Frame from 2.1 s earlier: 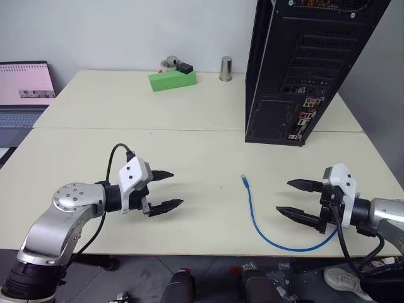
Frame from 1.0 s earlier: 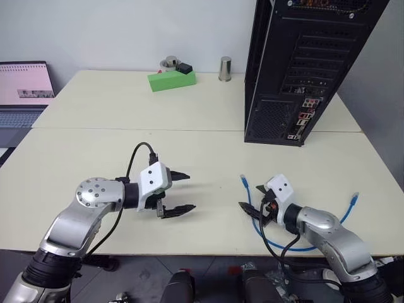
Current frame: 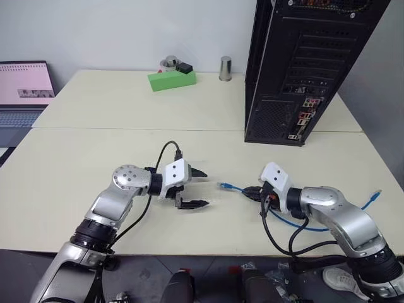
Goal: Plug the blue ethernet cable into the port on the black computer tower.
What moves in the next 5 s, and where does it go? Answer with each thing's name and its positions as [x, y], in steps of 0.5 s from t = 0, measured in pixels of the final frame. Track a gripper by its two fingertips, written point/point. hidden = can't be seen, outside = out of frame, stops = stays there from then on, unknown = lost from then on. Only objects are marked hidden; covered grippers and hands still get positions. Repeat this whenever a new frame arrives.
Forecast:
blue ethernet cable: [300, 212] [297, 211] [296, 211] [296, 211] [298, 211] [298, 211] [297, 209] [297, 209] [305, 205] [335, 191] [337, 190]
left gripper: [208, 176]/[210, 203] [214, 179]/[214, 199] [215, 185]/[213, 193] [218, 183]/[217, 189] [224, 181]/[221, 188] [224, 180]/[221, 188] [225, 177]/[220, 186] [223, 175]/[219, 186] [220, 162]/[224, 182] [234, 134]/[254, 153] [243, 131]/[262, 151]
right gripper: [243, 189]/[242, 192] [238, 191]/[237, 193] [237, 192]/[236, 196] [240, 186]/[236, 197] [239, 176]/[231, 192] [233, 178]/[226, 189] [228, 181]/[223, 188] [229, 182]/[225, 187] [244, 172]/[240, 176] [297, 131]/[293, 133] [304, 123]/[300, 125]

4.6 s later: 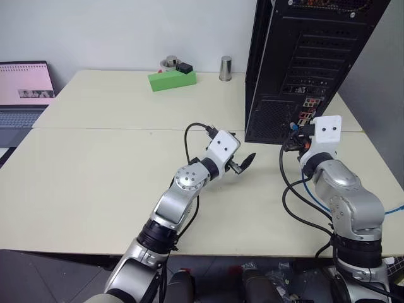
blue ethernet cable: [335, 191] [338, 190] [338, 190] [338, 189] [336, 188] [334, 187] [334, 186] stops
left gripper: [236, 133]/[256, 153] [244, 131]/[264, 150] [246, 127]/[265, 146] [247, 124]/[266, 143] [247, 123]/[266, 143] [246, 123]/[266, 143] [246, 123]/[266, 143] [246, 123]/[266, 143] [245, 123]/[266, 142] [244, 122]/[266, 141] [248, 116]/[268, 139]
right gripper: [299, 129]/[295, 131] [306, 122]/[302, 124] [306, 121]/[302, 123] [306, 120]/[302, 122] [305, 119]/[301, 121] [303, 118]/[299, 120] [301, 117]/[298, 119] [302, 117]/[298, 119] [301, 115]/[297, 117] [303, 114]/[295, 116] [314, 116]/[291, 122]

